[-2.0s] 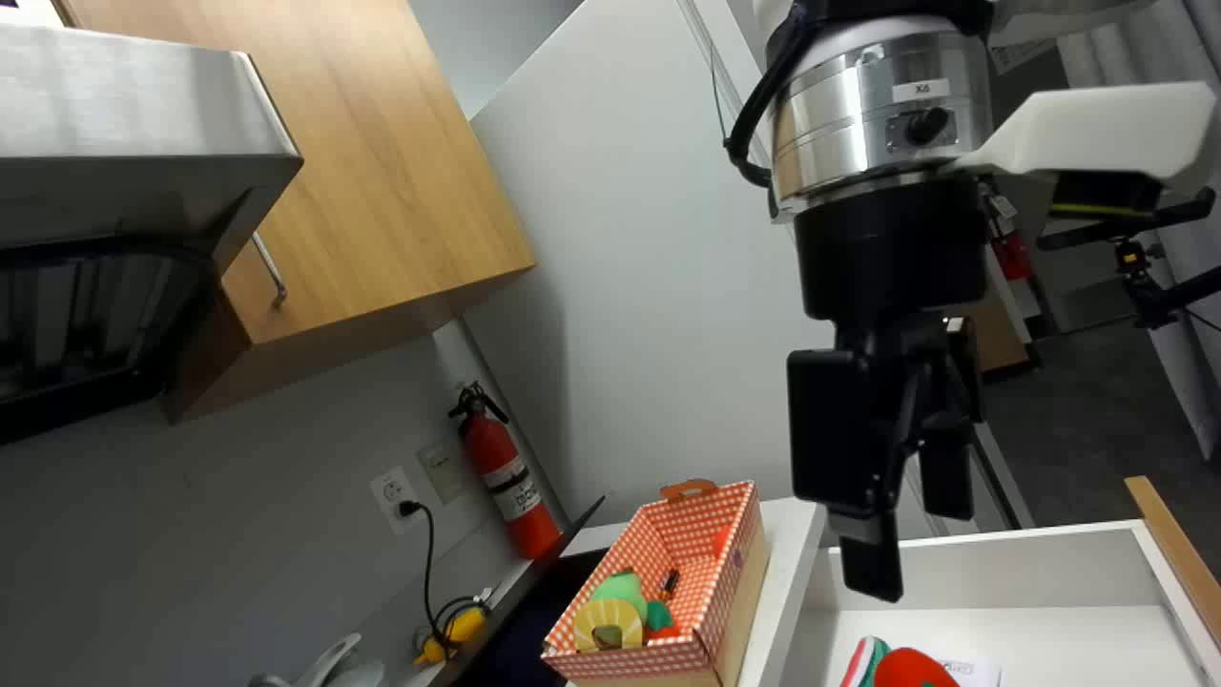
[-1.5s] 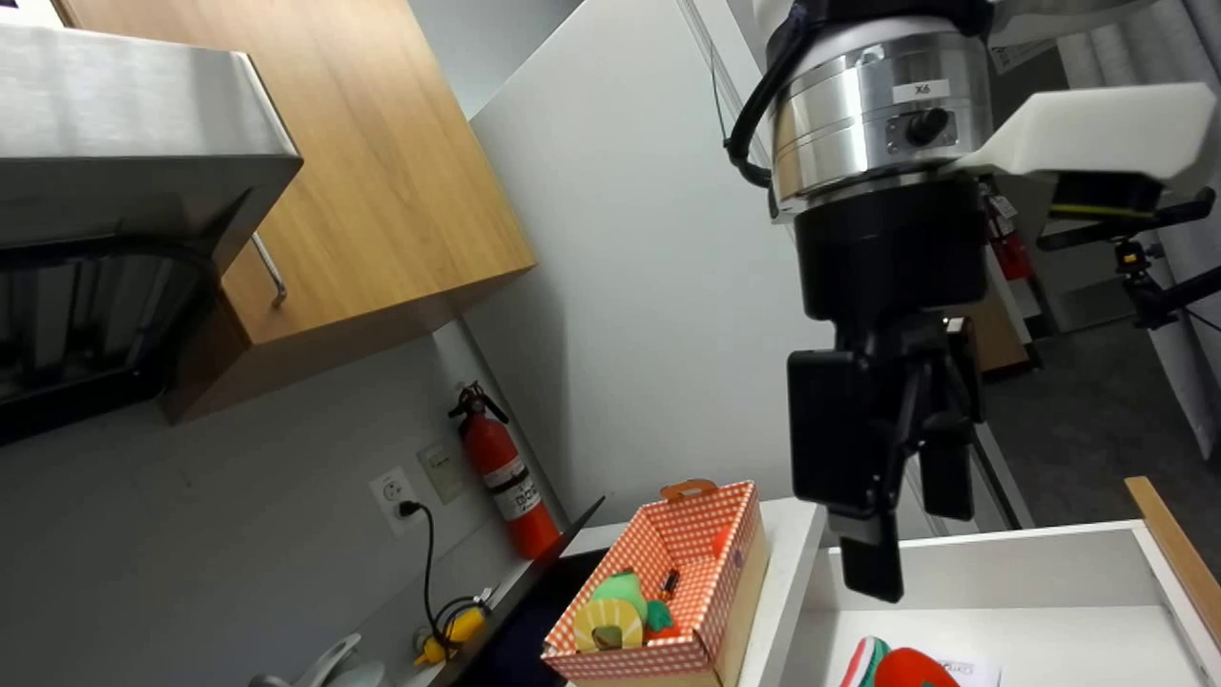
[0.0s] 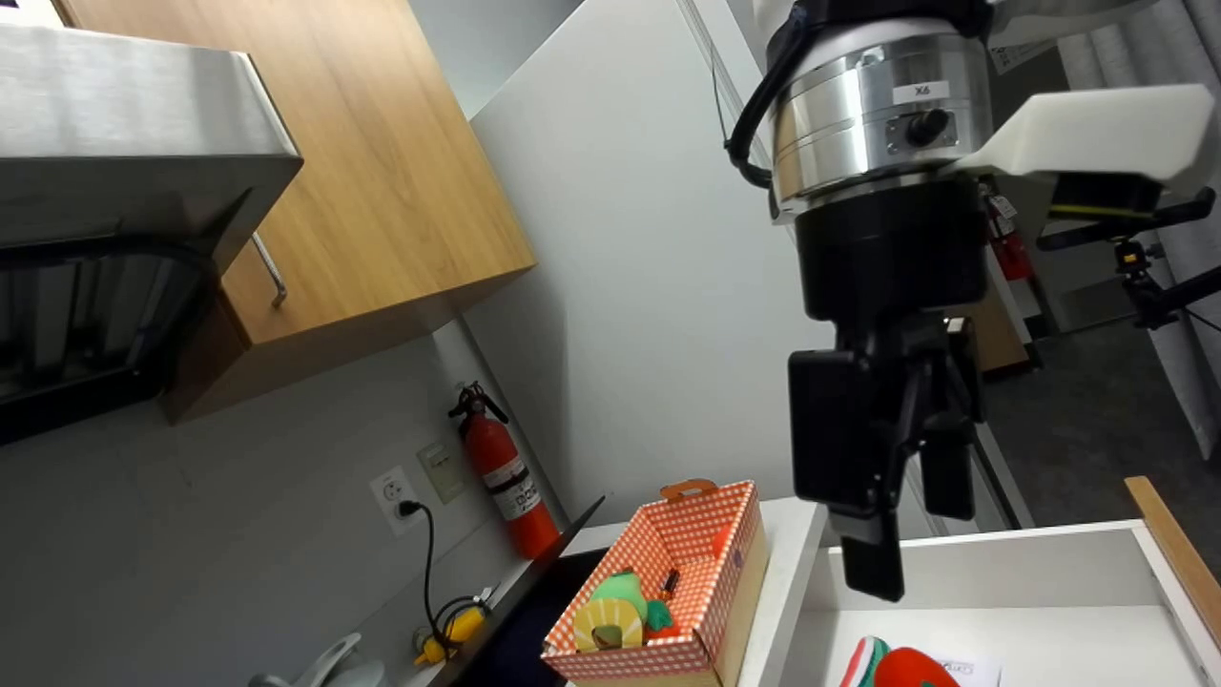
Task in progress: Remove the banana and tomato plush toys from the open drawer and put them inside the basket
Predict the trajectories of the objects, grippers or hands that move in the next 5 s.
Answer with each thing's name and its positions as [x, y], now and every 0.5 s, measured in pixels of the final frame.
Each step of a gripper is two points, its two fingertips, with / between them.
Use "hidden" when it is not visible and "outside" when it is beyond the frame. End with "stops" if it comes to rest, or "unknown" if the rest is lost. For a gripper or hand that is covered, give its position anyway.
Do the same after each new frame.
gripper: [948, 514]/[879, 585] [960, 516]/[895, 587] [965, 491]/[909, 557] [998, 512]/[938, 575] [1020, 579]/[942, 633] [1044, 611]/[954, 653] [1064, 681]/outside outside outside outside outside

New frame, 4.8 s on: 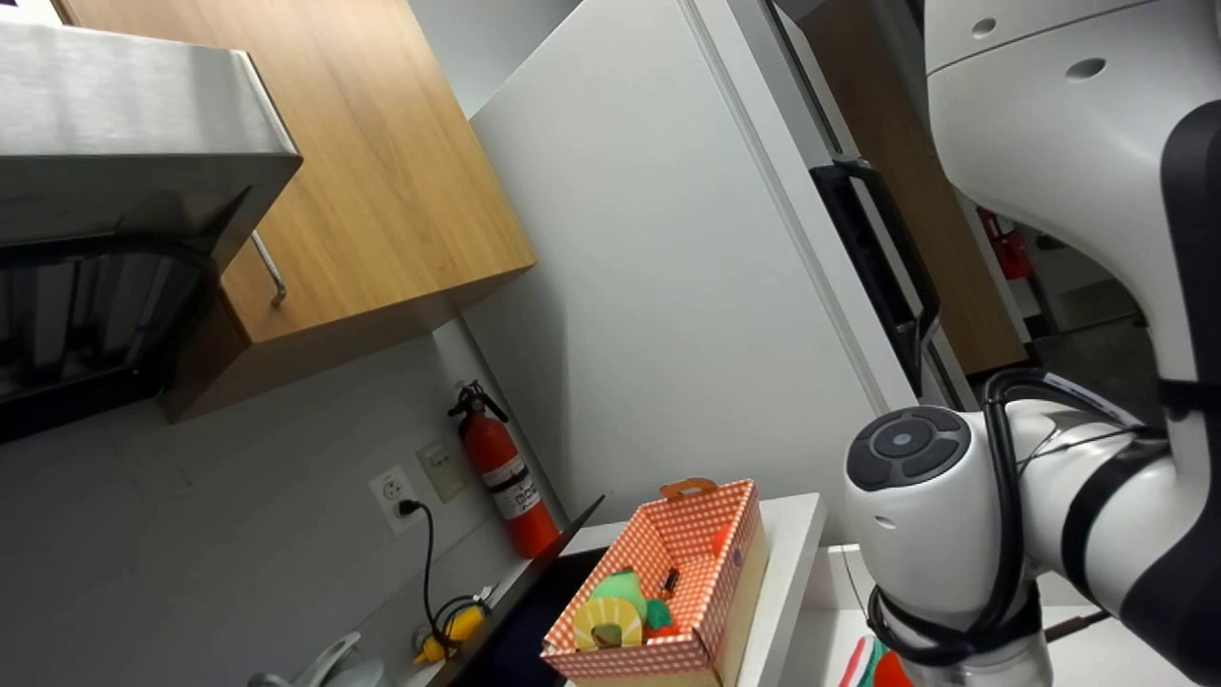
yellow banana plush toy: hidden hidden [893, 655] [861, 619] [847, 602] [837, 603] [768, 579] [723, 560] [691, 546] [659, 531] [653, 536]
gripper: outside outside [882, 636]/[873, 645] [821, 587]/[813, 596] [809, 574]/[802, 584] [809, 578]/[802, 588] [741, 557]/[734, 566] [664, 513]/[657, 521] [633, 497]/[626, 504] [632, 501]/[625, 508] [633, 508]/[627, 516]

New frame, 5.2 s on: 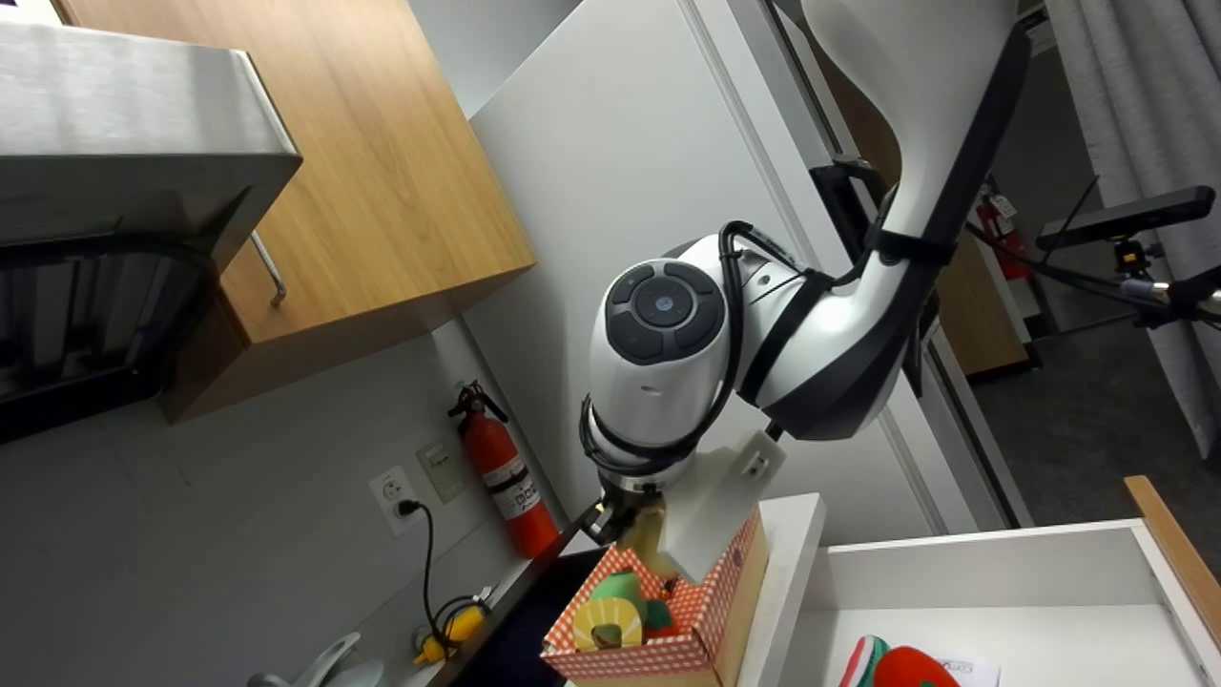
yellow banana plush toy: [653, 540] [685, 567] stops
gripper: [638, 506]/[625, 522] [651, 494]/[610, 544] [643, 489]/[593, 550] [634, 450]/[576, 503] [675, 432]/[609, 481] [727, 434]/[654, 477] [787, 433]/[710, 469] [844, 452]/[766, 490] [883, 474]/[806, 515] [909, 509]/[835, 554] [904, 539]/[832, 584]

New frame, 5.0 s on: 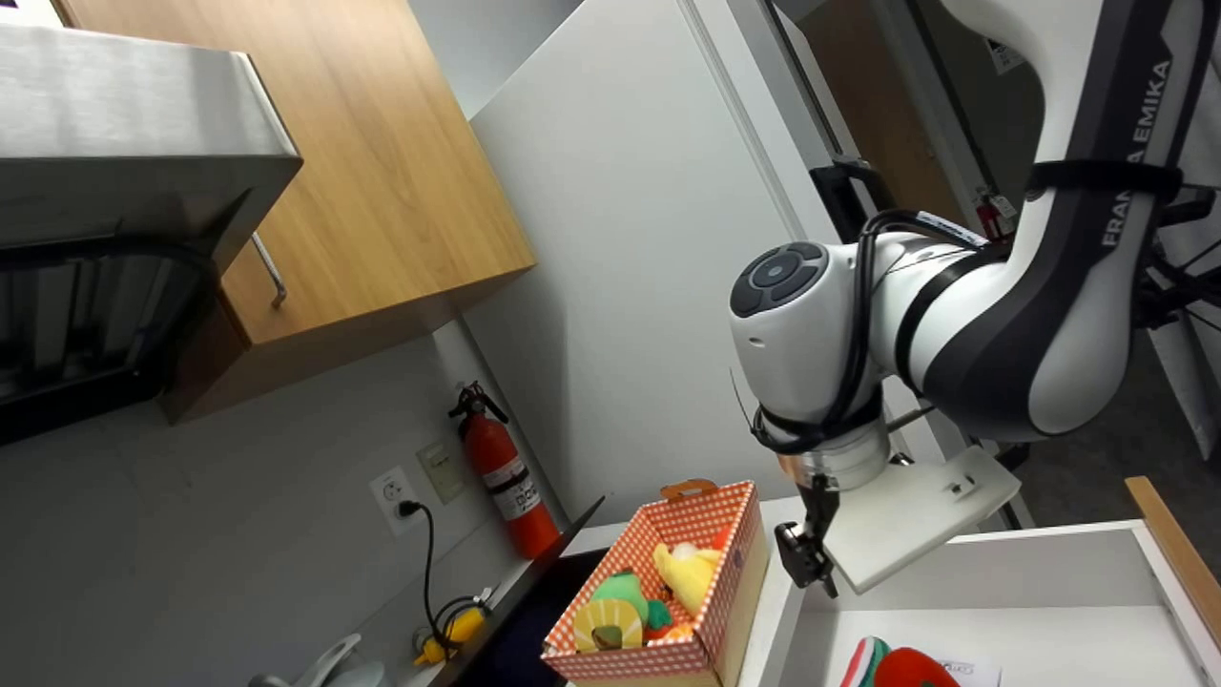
red tomato plush toy: [916, 679] [916, 679] [916, 679] [916, 679] [916, 679] [916, 679] [901, 674] [879, 665] [849, 646] [796, 606] [739, 567]
gripper: [904, 539]/[832, 584] [913, 566]/[843, 611] [928, 597]/[859, 644] [940, 615]/[874, 666] [932, 636]/[868, 685] [921, 649]/[878, 683] [901, 654]/[884, 667] [880, 646]/[866, 656] [836, 607]/[821, 618] [784, 568]/[767, 578] [727, 528]/[709, 538]

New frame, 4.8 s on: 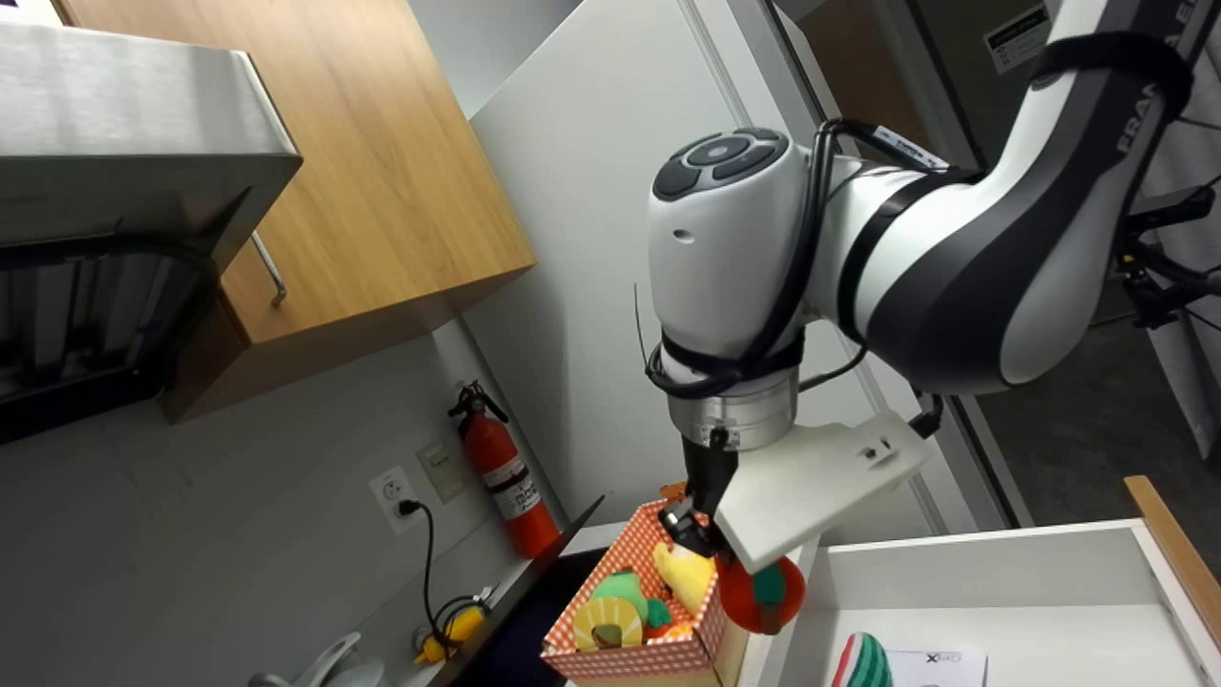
red tomato plush toy: [759, 588] [707, 536] [671, 511] [654, 505] [670, 521] [675, 555] [681, 581] stops
gripper: [748, 548]/[731, 559] [698, 500]/[680, 509] [657, 472]/[640, 481] [645, 475]/[630, 485] [662, 493]/[648, 503] [684, 504]/[647, 533] [688, 491]/[628, 537] [671, 483]/[608, 527] [656, 452]/[584, 487] [695, 439]/[611, 464] [758, 445]/[666, 462]

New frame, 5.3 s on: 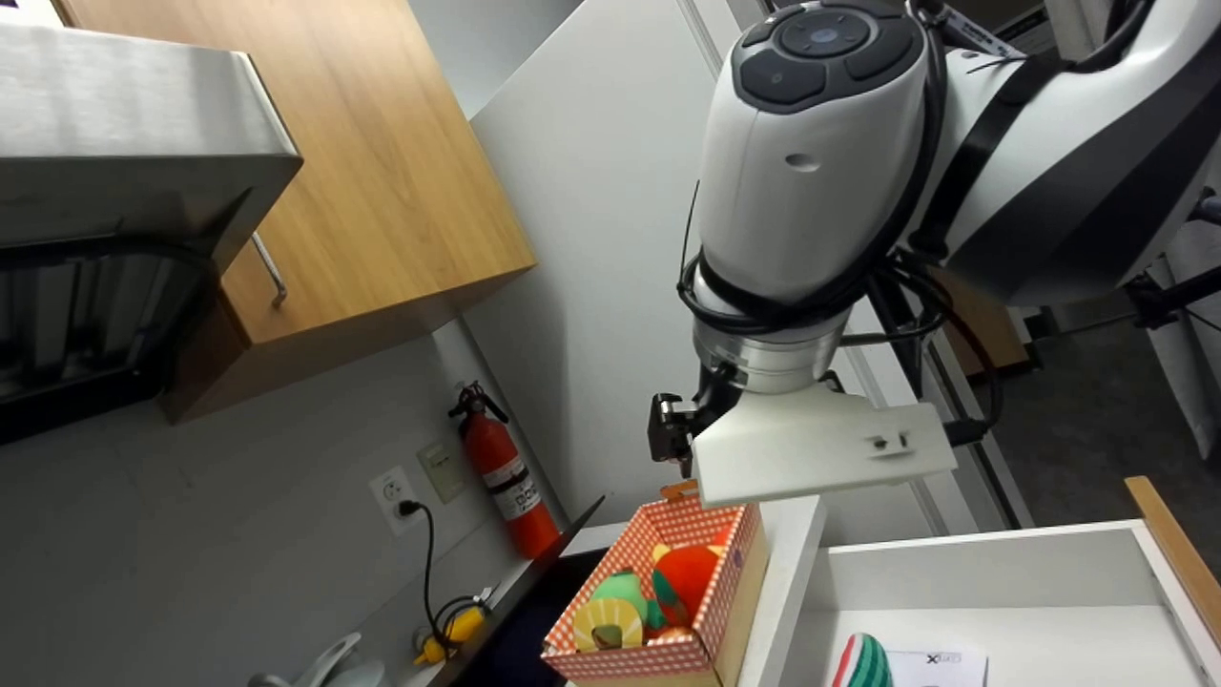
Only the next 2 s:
gripper: [782, 453]/[688, 466] [826, 458]/[733, 470] [867, 470]/[774, 486] [896, 484]/[800, 501] [896, 485]/[800, 502]

